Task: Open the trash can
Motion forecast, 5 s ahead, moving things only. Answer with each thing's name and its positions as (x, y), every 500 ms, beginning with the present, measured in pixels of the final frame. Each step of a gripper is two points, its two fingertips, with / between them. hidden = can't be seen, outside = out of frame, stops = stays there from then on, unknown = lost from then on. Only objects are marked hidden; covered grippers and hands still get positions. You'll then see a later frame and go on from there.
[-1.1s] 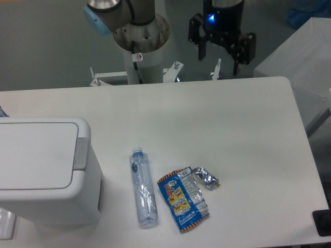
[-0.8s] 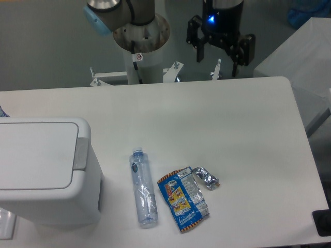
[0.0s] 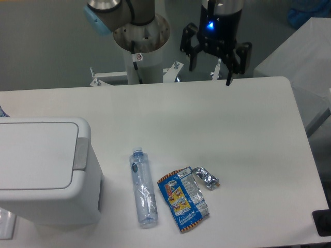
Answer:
gripper: (228, 82)/(194, 68) (219, 106)/(180, 95) (173, 130)/(132, 121) (144, 141)/(102, 132) (132, 153)/(89, 145) (128, 157)/(85, 149) (126, 159)/(84, 152) (127, 161)/(85, 154) (126, 161)/(85, 154) stops

